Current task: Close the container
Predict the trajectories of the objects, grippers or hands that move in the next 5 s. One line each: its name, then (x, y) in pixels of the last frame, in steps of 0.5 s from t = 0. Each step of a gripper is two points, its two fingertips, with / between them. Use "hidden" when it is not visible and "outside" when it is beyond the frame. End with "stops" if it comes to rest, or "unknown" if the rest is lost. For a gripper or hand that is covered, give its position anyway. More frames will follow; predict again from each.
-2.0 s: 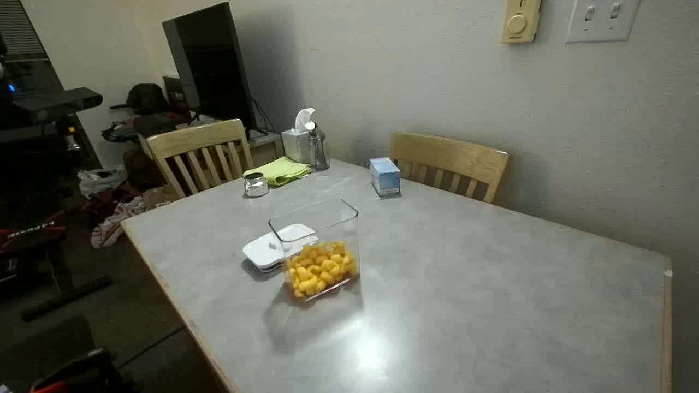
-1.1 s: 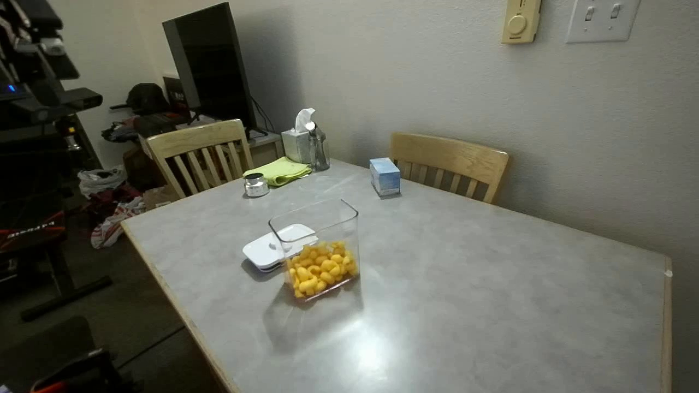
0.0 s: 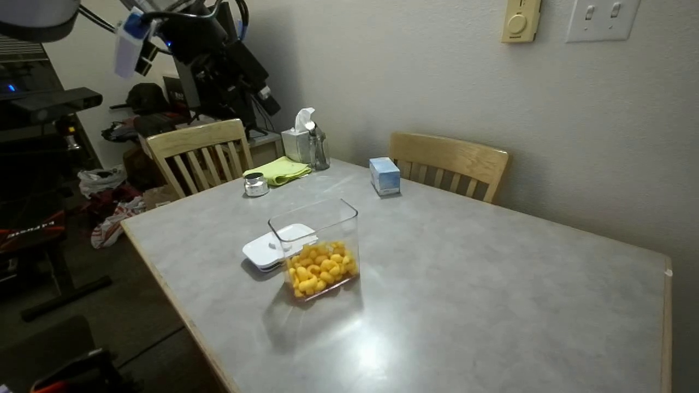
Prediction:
clear container of yellow snacks: (318, 251) (318, 251) (318, 251) (318, 251) (318, 251) (322, 250) (333, 255) stops
gripper: (275, 110)/(252, 120) (274, 121)/(252, 125) (276, 166)/(254, 156) (275, 183)/(249, 170) (278, 212)/(253, 199) (286, 221)/(262, 210) (284, 227)/(261, 218) (287, 225)/(264, 217) (287, 242)/(267, 231) (290, 244)/(271, 233) (290, 242)/(277, 234)

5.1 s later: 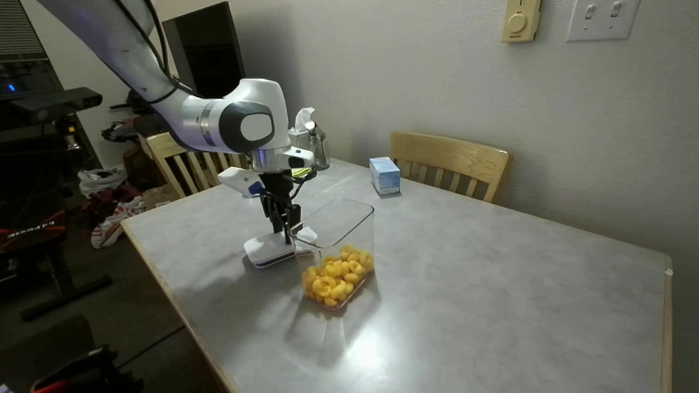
white container lid: (281, 246) (281, 245) (285, 229) (279, 193) (282, 164) (299, 158) (319, 158) (321, 176) (321, 197) (323, 208) (326, 216)
gripper: (290, 241)/(279, 234) (290, 241)/(279, 234) (295, 223)/(281, 219) (291, 186)/(272, 186) (295, 152)/(274, 154) (315, 145)/(293, 148) (334, 144)/(309, 150) (348, 164)/(323, 167) (336, 192)/(312, 190) (341, 192)/(318, 191) (350, 199)/(326, 197)

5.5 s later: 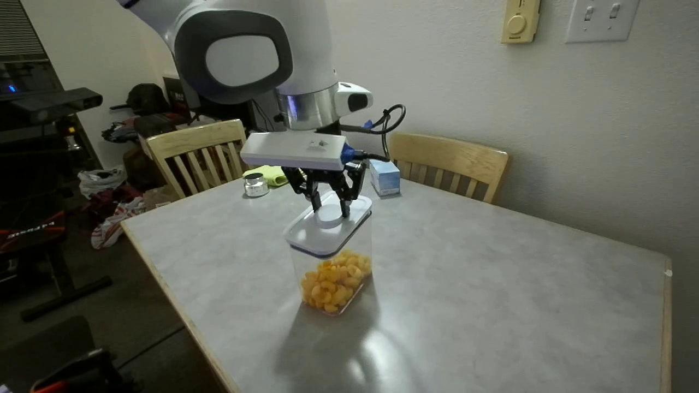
gripper: (345, 213)/(320, 211) (339, 219)/(312, 216) (345, 209)/(300, 208) (335, 194)/(287, 193) (327, 198)/(289, 198) (308, 211)/(297, 211) (302, 225)/(302, 225) (307, 224)/(306, 224) (311, 215)/(311, 215) (319, 204)/(319, 204) (329, 211)/(328, 211)

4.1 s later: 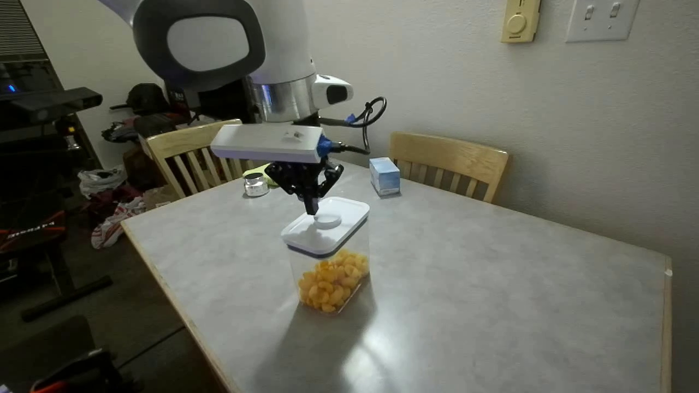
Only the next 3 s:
gripper: (314, 212)/(313, 212) (322, 204)/(322, 204) (330, 213)/(329, 213) (332, 220)/(331, 220) (332, 220)/(332, 220) (335, 212)/(334, 212) (342, 197)/(324, 200)

